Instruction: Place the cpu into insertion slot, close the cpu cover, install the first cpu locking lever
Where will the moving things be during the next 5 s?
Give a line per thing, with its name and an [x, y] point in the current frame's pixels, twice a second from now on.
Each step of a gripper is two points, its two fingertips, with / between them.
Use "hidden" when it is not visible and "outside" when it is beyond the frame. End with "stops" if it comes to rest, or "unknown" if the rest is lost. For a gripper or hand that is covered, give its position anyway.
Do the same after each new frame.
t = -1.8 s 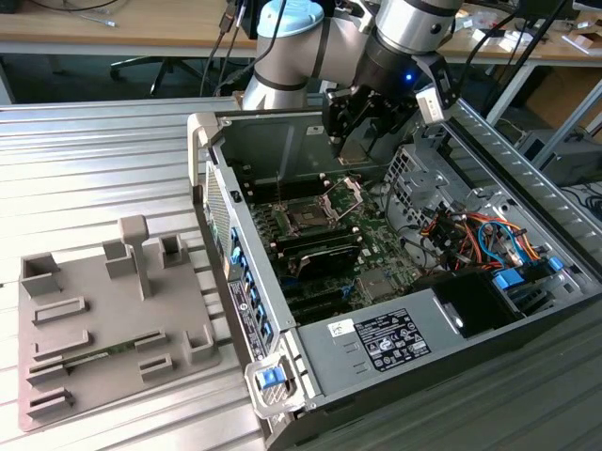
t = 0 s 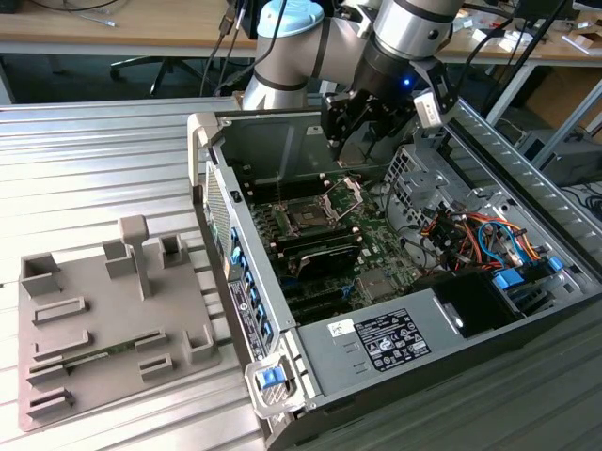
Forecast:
gripper: [362, 151]/[337, 153] [362, 152]/[336, 155] [362, 153]/[337, 156] [363, 156]/[337, 158] [363, 157]/[338, 160] [363, 159]/[338, 161] [363, 159]/[338, 162] [363, 160]/[338, 163] [363, 161]/[337, 164] [363, 162]/[337, 165] [361, 166]/[336, 169]

